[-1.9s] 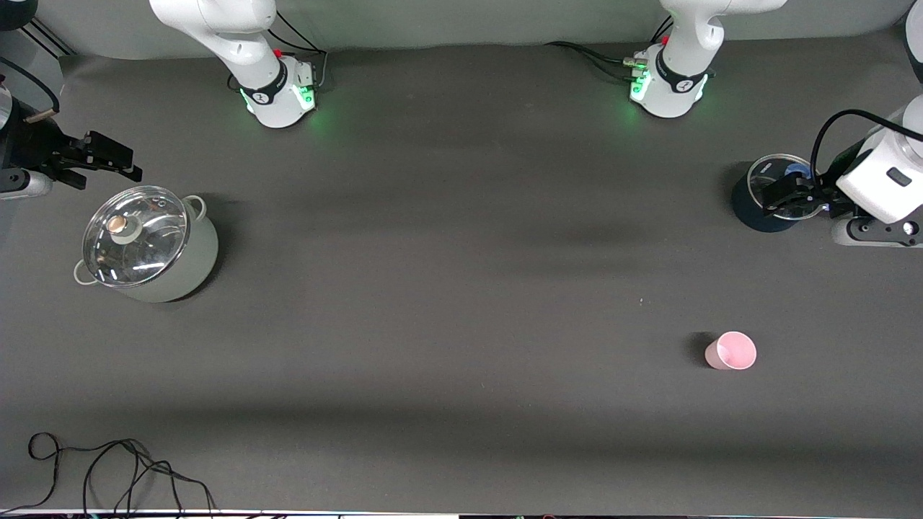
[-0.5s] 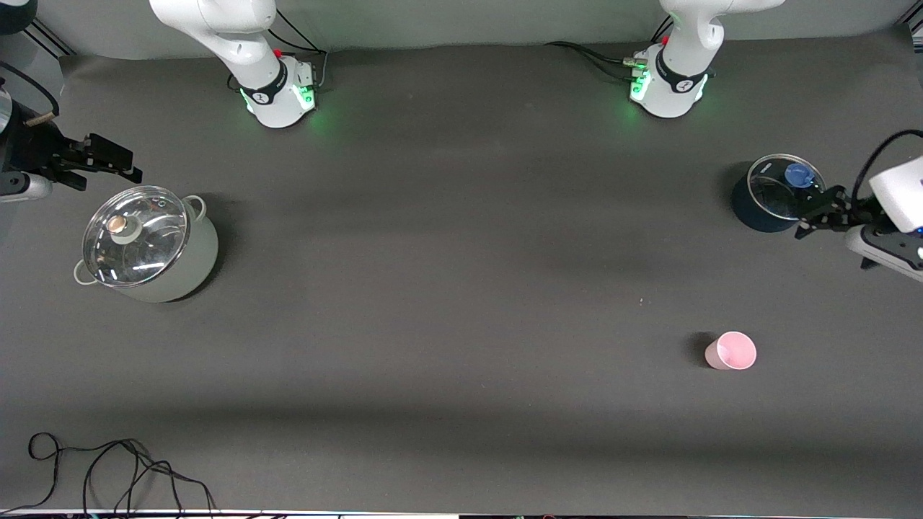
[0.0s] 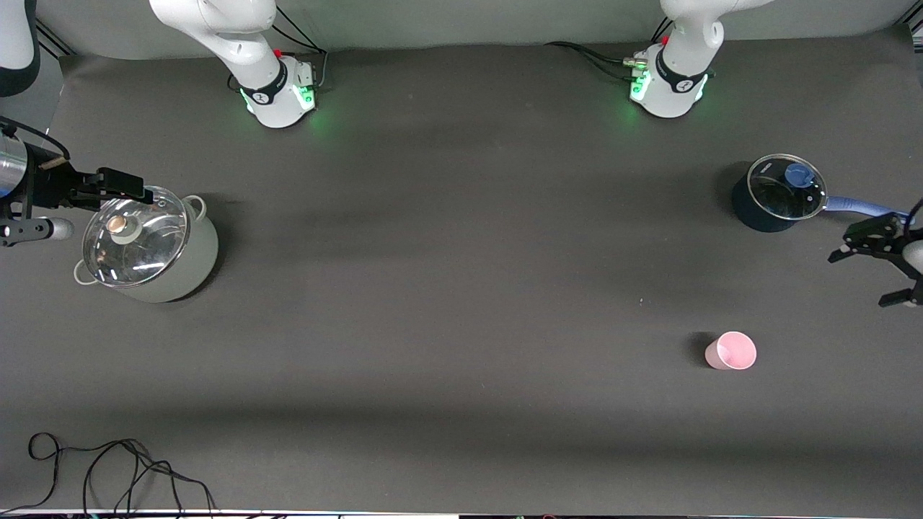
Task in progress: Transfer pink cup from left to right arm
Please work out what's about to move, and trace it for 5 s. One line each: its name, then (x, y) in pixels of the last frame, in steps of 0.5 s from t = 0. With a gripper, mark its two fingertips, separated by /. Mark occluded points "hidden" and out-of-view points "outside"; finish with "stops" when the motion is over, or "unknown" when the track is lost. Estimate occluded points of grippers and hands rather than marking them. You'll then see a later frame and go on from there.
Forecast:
pink cup: (731, 350) (731, 350) (731, 350) (731, 350) (731, 350) (731, 350) (731, 351) (731, 353) (731, 354) (668, 336) (596, 314)
robot's left gripper: (830, 260)/(877, 300) (832, 282)/(857, 326) (798, 298)/(816, 339) (763, 307)/(781, 345) (738, 314)/(755, 352) (719, 327)/(739, 365) (710, 333)/(730, 370) (710, 343)/(725, 368) (710, 345)/(725, 370) (684, 361)/(700, 391) (594, 332)/(612, 365)
robot's right gripper: (101, 205)/(150, 199) (91, 204)/(140, 198) (90, 207)/(140, 200) (94, 210)/(146, 204) (73, 198)/(125, 195) stops

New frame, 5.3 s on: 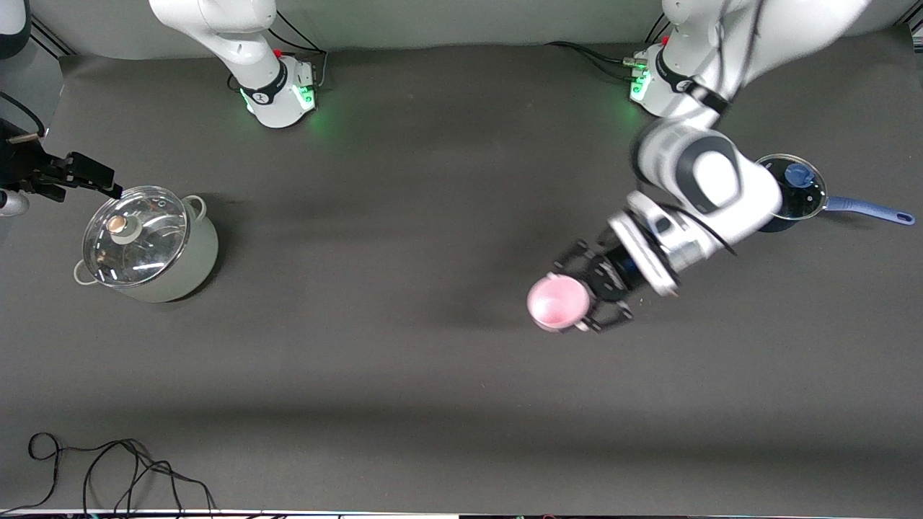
pink cup: (558, 303) (478, 236) (448, 207) (444, 203) (445, 205) (448, 207) (450, 209) (449, 209) (447, 206) (444, 205) (434, 209)
robot's left gripper: (540, 297)/(559, 330) (465, 229)/(483, 261) (438, 200)/(455, 232) (437, 200)/(455, 232) (438, 201)/(456, 233) (440, 204)/(459, 235) (442, 205)/(462, 237) (441, 205)/(460, 236) (440, 203)/(460, 235) (437, 201)/(457, 232) (433, 196)/(453, 228)
robot's right gripper: (66, 197)/(118, 195) (84, 193)/(127, 200) (177, 172)/(212, 196) (275, 167)/(309, 199) (365, 162)/(404, 193) (382, 157)/(423, 187) (387, 156)/(423, 190) (387, 152)/(419, 190) (401, 162)/(433, 200) (412, 175)/(435, 202) (424, 192)/(426, 194)

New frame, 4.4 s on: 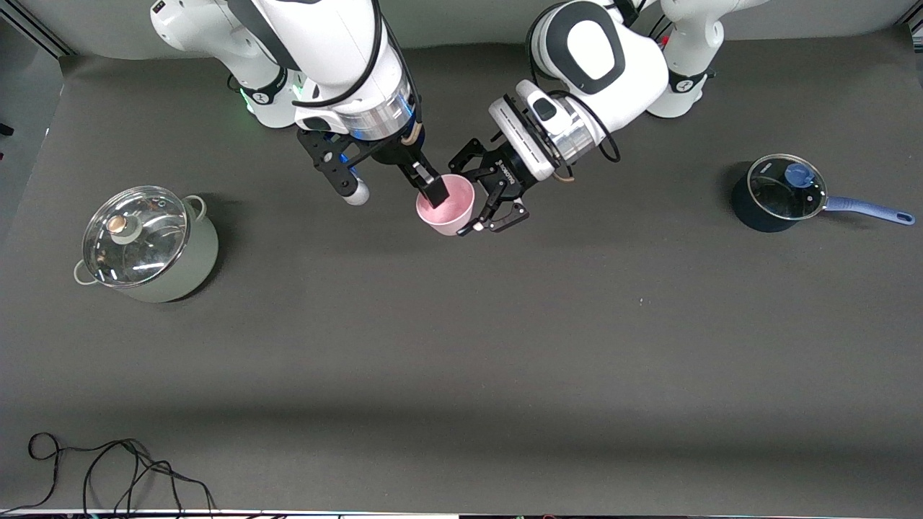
pink cup: (446, 205) (436, 209) (425, 213) (391, 233) (312, 264) (231, 277) (221, 284) (245, 285) (254, 283) stops
robot's left gripper: (437, 201)/(457, 232) (433, 196)/(453, 228) (433, 197)/(453, 228) (440, 197)/(472, 242) (494, 247)/(531, 284) (553, 288)/(592, 316) (576, 306)/(613, 332) (574, 307)/(607, 332) (574, 303)/(611, 326) (598, 310)/(639, 329) (671, 327)/(720, 338)
robot's right gripper: (409, 171)/(437, 204) (424, 191)/(427, 195) (424, 192)/(426, 194) (378, 225)/(381, 227) (287, 264)/(290, 265) (198, 275)/(200, 276) (204, 281)/(206, 282) (232, 282)/(234, 282) (239, 280)/(241, 281) (242, 285)/(244, 286) (234, 283)/(250, 287)

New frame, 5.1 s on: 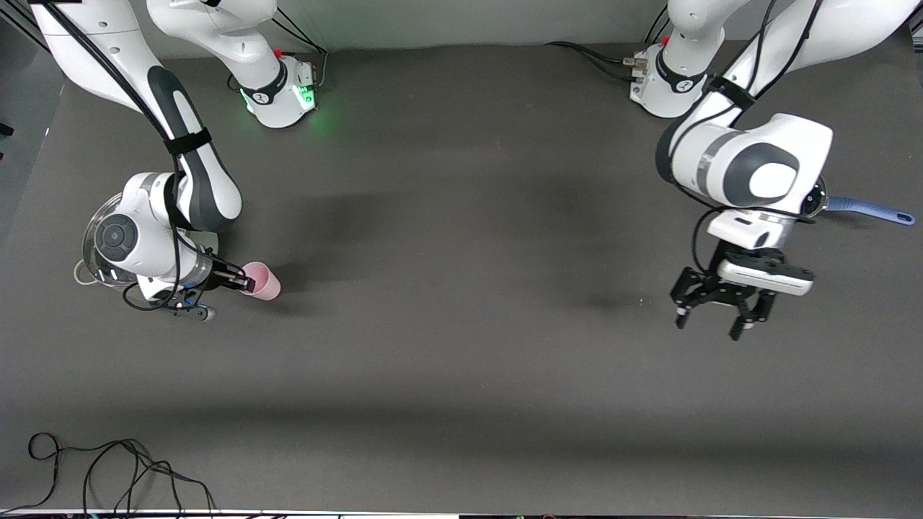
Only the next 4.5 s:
robot's left gripper: (679, 328)/(729, 339) (707, 335)/(755, 339) (737, 356)/(768, 350) (761, 374)/(770, 363) (777, 385)/(770, 370) (792, 393)/(769, 375) (745, 342)/(756, 328) (755, 274)/(803, 269) (758, 246)/(813, 243) (759, 227)/(817, 226)
robot's right gripper: (234, 283)/(250, 288) (207, 278)/(242, 287) (146, 262)/(191, 271) (81, 228)/(135, 239) (67, 212)/(121, 223) (72, 206)/(126, 218) (61, 204)/(116, 212) (72, 201)/(125, 206) (70, 194)/(124, 197) (73, 195)/(127, 197)

